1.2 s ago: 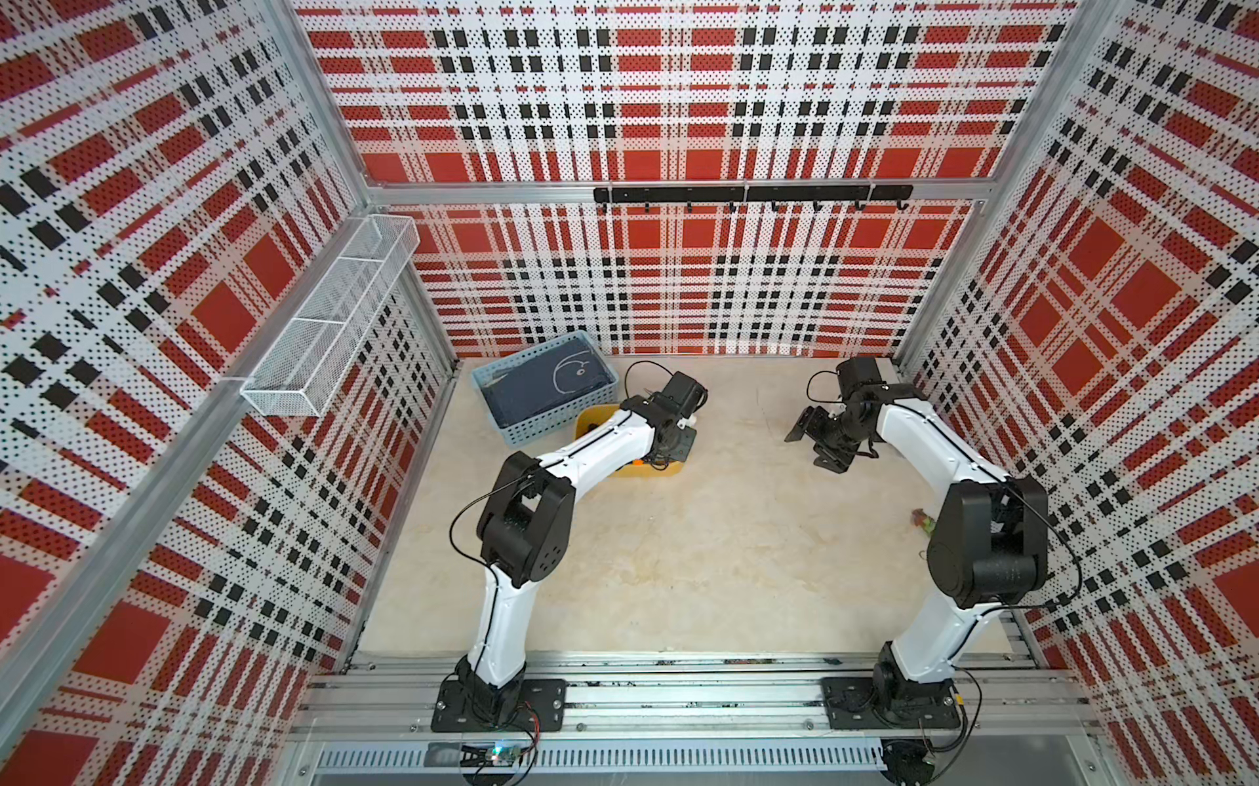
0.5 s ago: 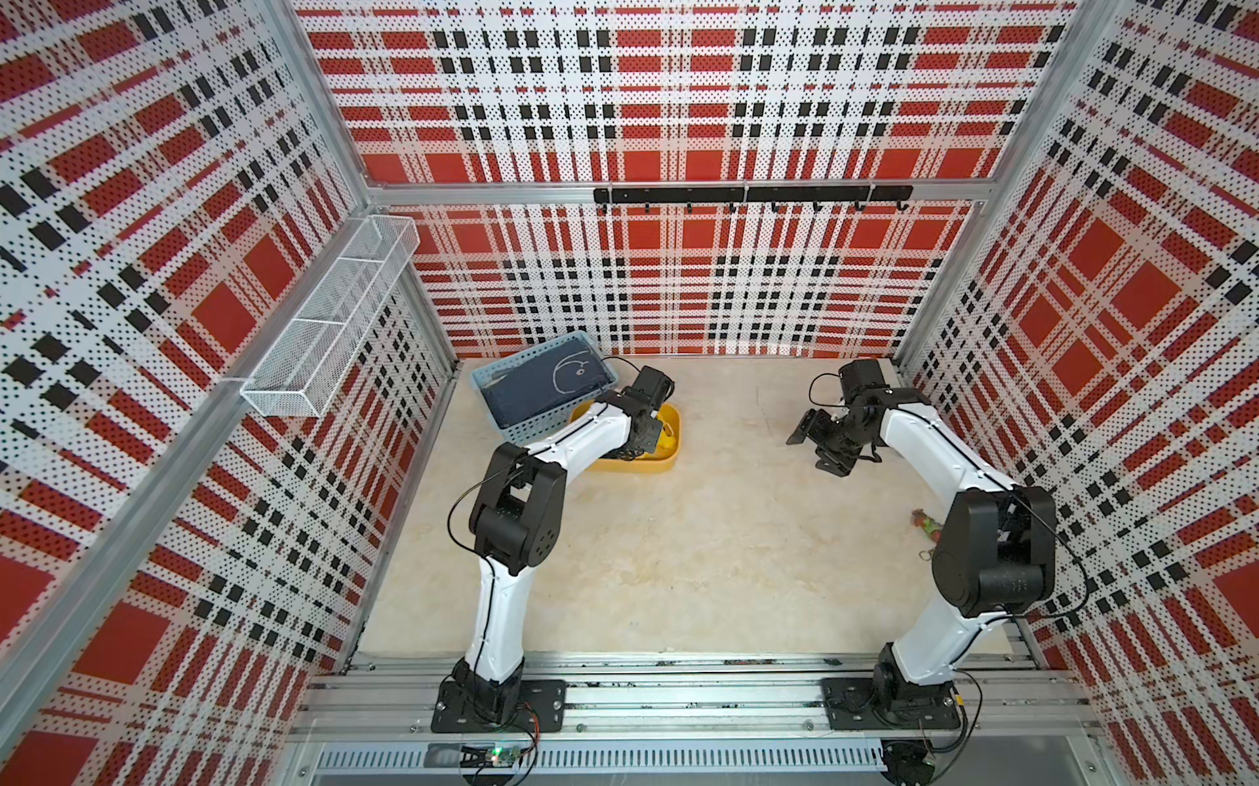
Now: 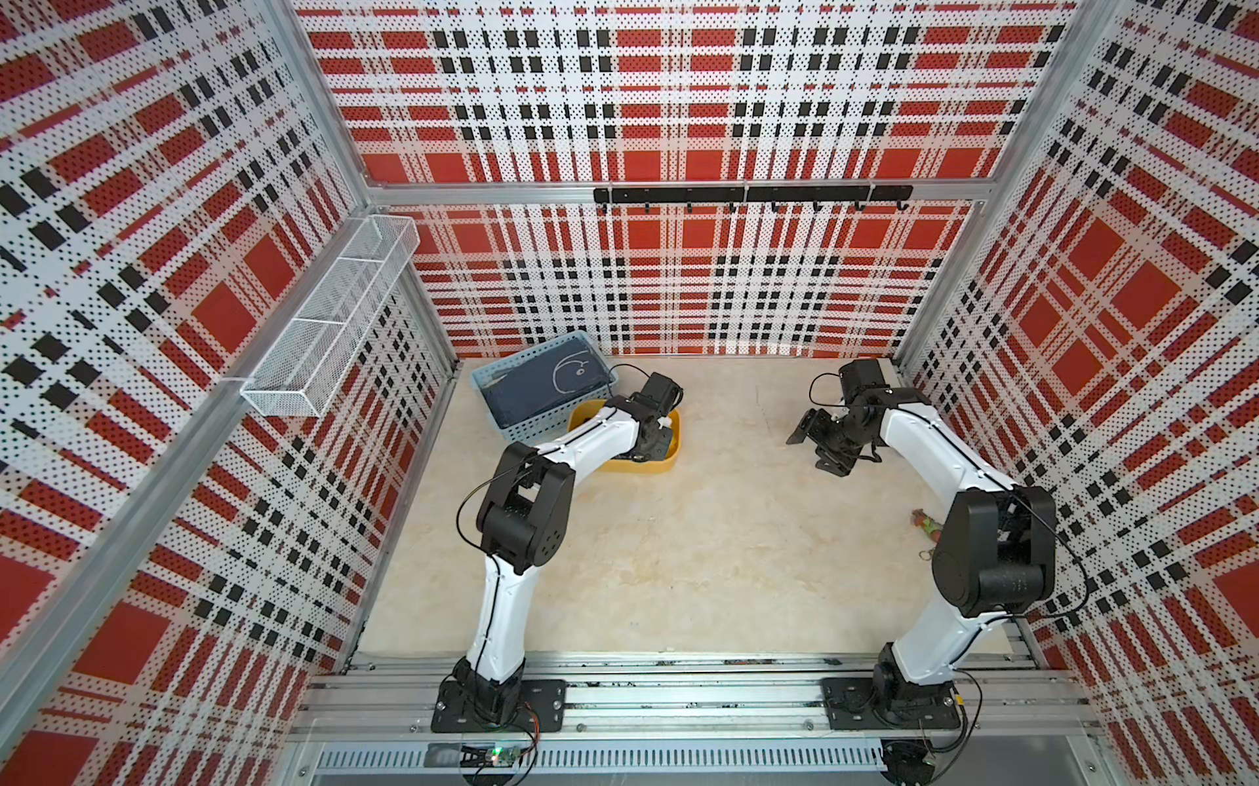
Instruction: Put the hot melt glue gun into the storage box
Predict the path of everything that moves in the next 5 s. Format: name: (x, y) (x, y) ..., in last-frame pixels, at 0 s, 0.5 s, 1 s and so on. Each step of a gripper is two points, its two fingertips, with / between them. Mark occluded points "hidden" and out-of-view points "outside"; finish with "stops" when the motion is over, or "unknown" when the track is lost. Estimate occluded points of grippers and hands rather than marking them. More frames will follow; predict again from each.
robot's left gripper: (644, 443)/(653, 447) (647, 451)/(678, 459) (636, 431)/(680, 440) (602, 432)/(642, 436) (613, 446)/(632, 447) (602, 444)/(614, 445) (603, 449)/(618, 450) (596, 439)/(641, 441) (686, 396)/(686, 396) (660, 418)/(660, 418) (650, 416)/(661, 416)

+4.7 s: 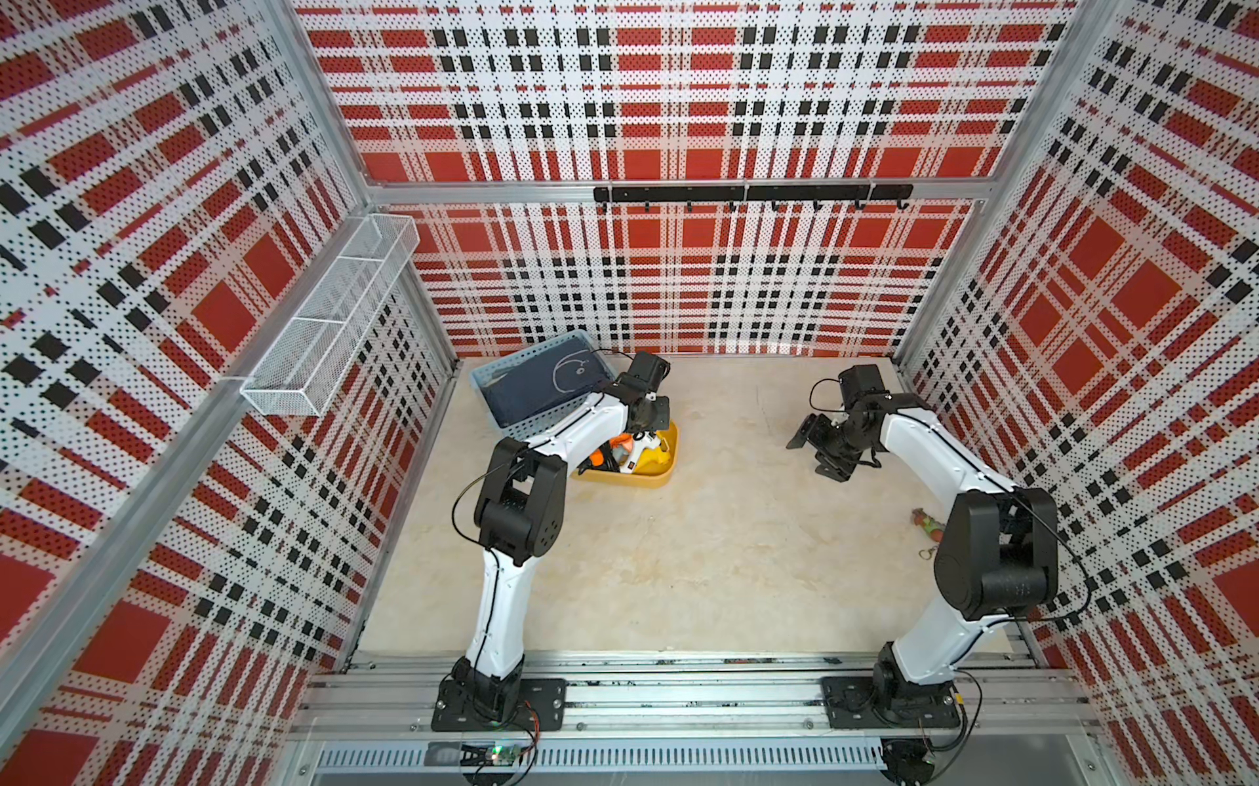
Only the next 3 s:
robot's left gripper: (653, 419)/(653, 419) (644, 393)/(660, 392) (568, 385)/(601, 377) (437, 502)/(477, 472) (448, 490)/(489, 465) (474, 472)/(523, 456) (474, 470)/(523, 455)
robot's right gripper: (788, 447)/(816, 471) (788, 444)/(816, 468) (793, 436)/(823, 458) (835, 461)/(885, 469) (833, 458)/(883, 466) (826, 460)/(875, 464) (823, 458)/(872, 461)

